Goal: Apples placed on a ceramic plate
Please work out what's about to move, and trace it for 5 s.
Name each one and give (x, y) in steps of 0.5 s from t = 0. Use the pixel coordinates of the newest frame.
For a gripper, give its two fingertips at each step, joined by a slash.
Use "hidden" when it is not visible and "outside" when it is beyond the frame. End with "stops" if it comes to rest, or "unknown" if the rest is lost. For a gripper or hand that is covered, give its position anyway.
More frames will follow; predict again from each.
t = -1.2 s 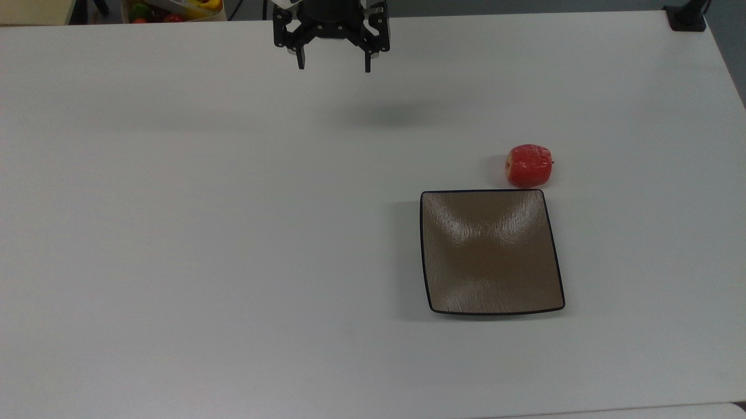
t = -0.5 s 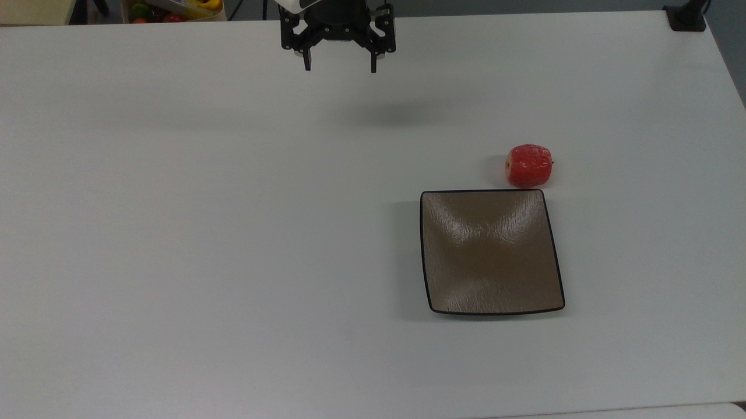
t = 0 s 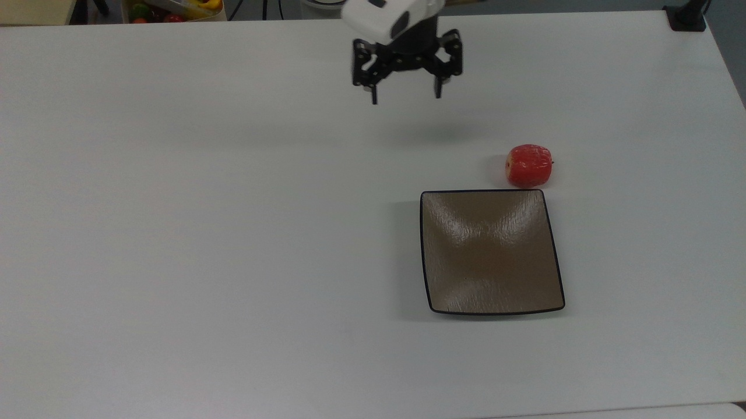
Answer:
red apple: (529, 165) (529, 165) (529, 165) (529, 165) (529, 165) (529, 165) (531, 166) (544, 162) (542, 170) (517, 207) (497, 247)
gripper: (378, 98)/(435, 93) (470, 125)/(527, 120) (512, 139)/(566, 135) (512, 149)/(563, 146) (519, 158)/(569, 155) (517, 160)/(566, 157) (514, 163)/(560, 161) (523, 165)/(560, 163) (535, 158)/(577, 156) (493, 196)/(536, 196) (484, 203)/(535, 203)

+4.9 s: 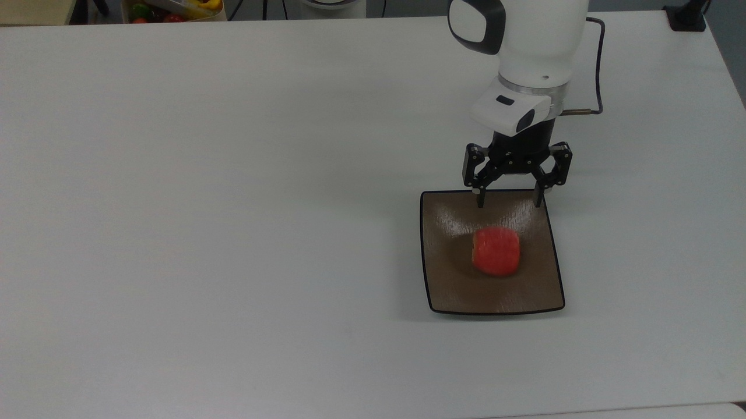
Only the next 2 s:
red apple: (497, 251) (498, 236) (488, 248) stops
gripper: (483, 203)/(534, 203) (471, 191)/(524, 193) (421, 120)/(476, 118) (335, 58)/(398, 57) (279, 50)/(341, 55)

